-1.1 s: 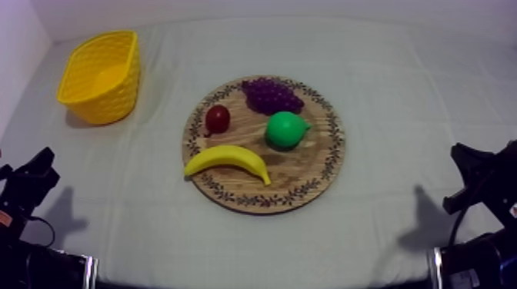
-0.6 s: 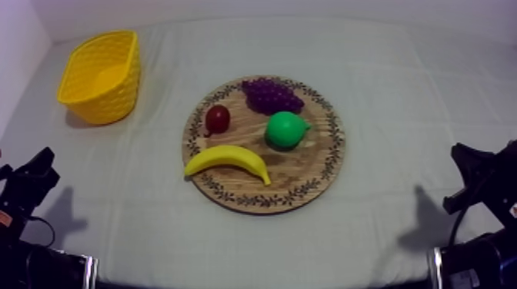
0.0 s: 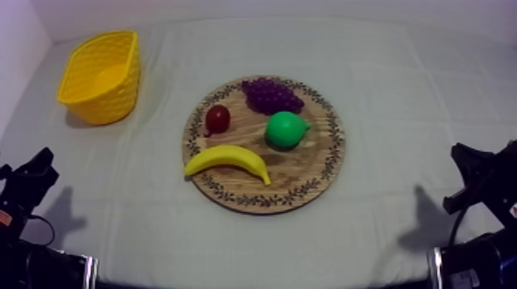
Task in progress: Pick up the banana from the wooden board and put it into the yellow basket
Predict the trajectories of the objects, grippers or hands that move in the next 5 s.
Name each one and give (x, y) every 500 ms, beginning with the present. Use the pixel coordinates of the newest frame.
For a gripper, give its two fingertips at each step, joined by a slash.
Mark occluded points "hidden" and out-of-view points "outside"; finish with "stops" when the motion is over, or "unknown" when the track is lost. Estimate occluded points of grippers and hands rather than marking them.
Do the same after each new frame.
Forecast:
robot's left gripper: (50, 153)/(50, 153) (36, 96)/(36, 96) outside (198, 65)/(200, 66) (181, 118)/(184, 124) (176, 128)/(179, 136) (170, 118)/(189, 157) (173, 130)/(192, 170) (193, 136)/(211, 171) (207, 141)/(222, 171) (212, 155)/(222, 173)

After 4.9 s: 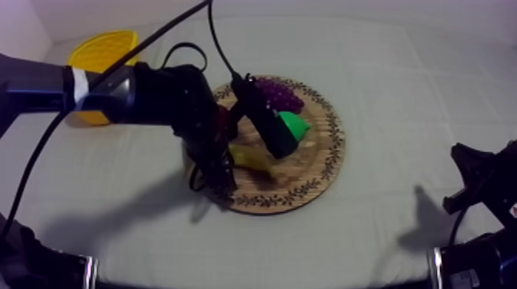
yellow banana: (231, 160) (246, 145) (205, 32) (111, 13) (85, 45) (94, 78) (99, 84) stops
robot's left gripper: (211, 152)/(222, 172) (219, 143)/(230, 159) (177, 44)/(192, 57) (83, 17)/(98, 23) (66, 62)/(80, 64) (81, 83)/(95, 84) (86, 80)/(101, 80) (85, 78)/(105, 79) (85, 74)/(86, 74) (52, 114)/(53, 114) (55, 157)/(55, 157)

